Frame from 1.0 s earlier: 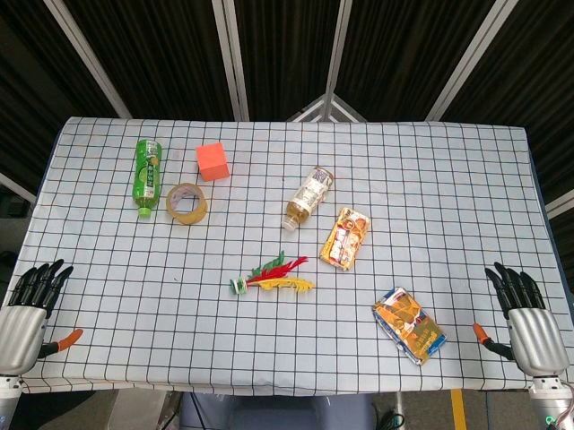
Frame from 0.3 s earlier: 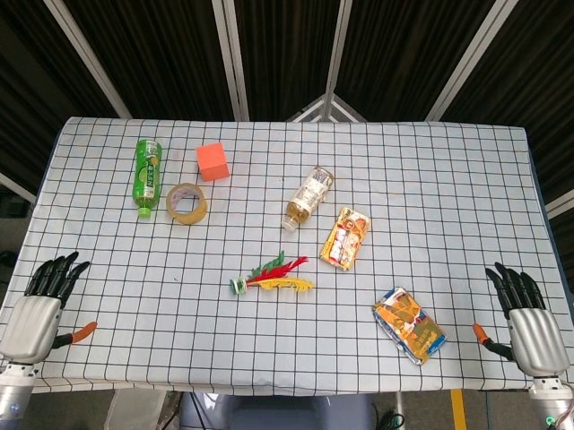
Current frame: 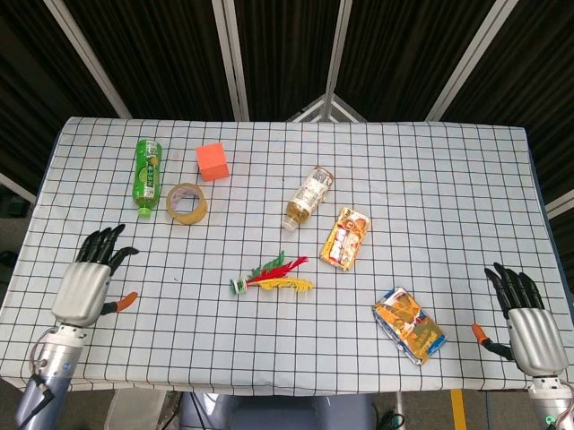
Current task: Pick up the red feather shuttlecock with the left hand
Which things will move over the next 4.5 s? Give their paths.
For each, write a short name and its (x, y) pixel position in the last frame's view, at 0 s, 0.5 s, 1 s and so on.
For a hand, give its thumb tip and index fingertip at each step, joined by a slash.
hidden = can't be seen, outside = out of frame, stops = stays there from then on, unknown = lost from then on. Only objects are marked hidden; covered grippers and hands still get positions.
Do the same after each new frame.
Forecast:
red, yellow and green feather shuttlecock: (271, 277) (271, 277) (271, 277) (271, 277) (271, 278) (270, 280) (259, 276) (223, 273) (210, 279) (209, 293)
left robot hand: (136, 294)/(138, 252) (224, 274)/(227, 245) (252, 276)/(253, 256) (264, 277)/(264, 264) (267, 280)/(268, 271) (265, 278)/(266, 274) (257, 274)/(257, 267) (222, 271)/(219, 258) (211, 280)/(207, 265) (210, 297)/(206, 267)

